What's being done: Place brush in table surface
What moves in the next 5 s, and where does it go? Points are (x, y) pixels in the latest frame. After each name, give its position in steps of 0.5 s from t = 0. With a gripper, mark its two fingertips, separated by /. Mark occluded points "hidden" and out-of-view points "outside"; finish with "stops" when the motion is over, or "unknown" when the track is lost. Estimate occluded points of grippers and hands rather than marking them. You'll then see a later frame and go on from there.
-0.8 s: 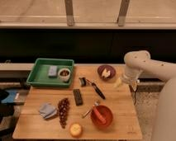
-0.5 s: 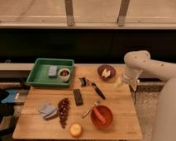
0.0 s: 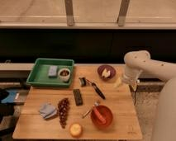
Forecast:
robot's right gripper: (116, 88)/(134, 89) (116, 88)/(134, 89) (116, 88)/(134, 89) (105, 85)/(122, 84) (90, 83)/(105, 79) (82, 83)/(95, 76) (82, 84)/(96, 76) (83, 84)/(96, 77) (82, 85)/(94, 79) (84, 87)/(95, 82) (85, 88)/(92, 85)

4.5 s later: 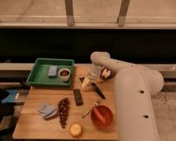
black-handled dish brush: (93, 87) (91, 87) (90, 88) (89, 87) (91, 82) (94, 78) (95, 75) (91, 79) (88, 83) (88, 86) (88, 87)
metal fork: (91, 109) (89, 111) (87, 113) (85, 114) stops
robot's right gripper: (84, 87)/(95, 82) (85, 88)/(92, 85) (89, 87)/(90, 86) (90, 85)/(91, 84) (94, 76)/(95, 75) (98, 70)/(98, 69) (96, 73)/(97, 73) (92, 78)/(93, 77) (88, 82)/(91, 81) (84, 86)/(93, 82) (85, 86)/(95, 82)

